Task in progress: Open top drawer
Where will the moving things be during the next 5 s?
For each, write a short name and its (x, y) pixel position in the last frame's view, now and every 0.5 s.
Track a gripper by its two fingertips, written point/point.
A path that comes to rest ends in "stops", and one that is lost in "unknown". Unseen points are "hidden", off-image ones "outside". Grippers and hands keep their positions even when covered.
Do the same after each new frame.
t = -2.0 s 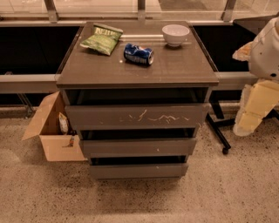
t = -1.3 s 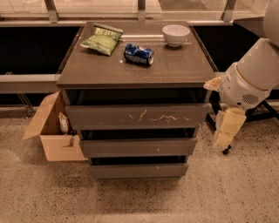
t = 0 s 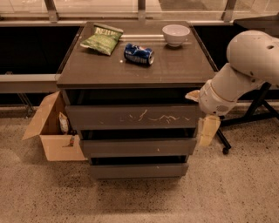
gray scratched drawer: (137, 101) (137, 101) (137, 101) (137, 101) (137, 101) (137, 101) (137, 107) (137, 113) stops
robot gripper: (185, 96)/(203, 145) (183, 98)/(199, 144) (180, 100)/(196, 144) (178, 100)/(193, 143) (177, 100)/(190, 140) (176, 102)/(185, 135) (177, 111)/(182, 130) (178, 121)/(181, 130) (178, 122)/(181, 131) (178, 120)/(180, 130) (175, 115)/(184, 137)

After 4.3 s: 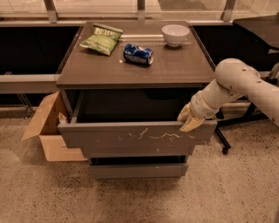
robot gripper: (178, 120)/(180, 130) (177, 117)/(182, 133) (173, 109)/(188, 144) (170, 115)/(190, 154) (165, 140)/(178, 160) (171, 147)/(177, 154) (171, 134)/(184, 155) (171, 117)/(196, 153) (172, 110)/(202, 152) (168, 115)/(194, 152) (167, 125)/(181, 152)

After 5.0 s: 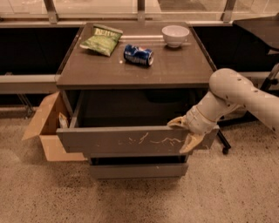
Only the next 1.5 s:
gray scratched drawer: (138, 116) (138, 122) stops
robot gripper: (167, 125)/(181, 152) (168, 133)/(175, 145) (169, 134)/(177, 150) (169, 134)/(180, 152)

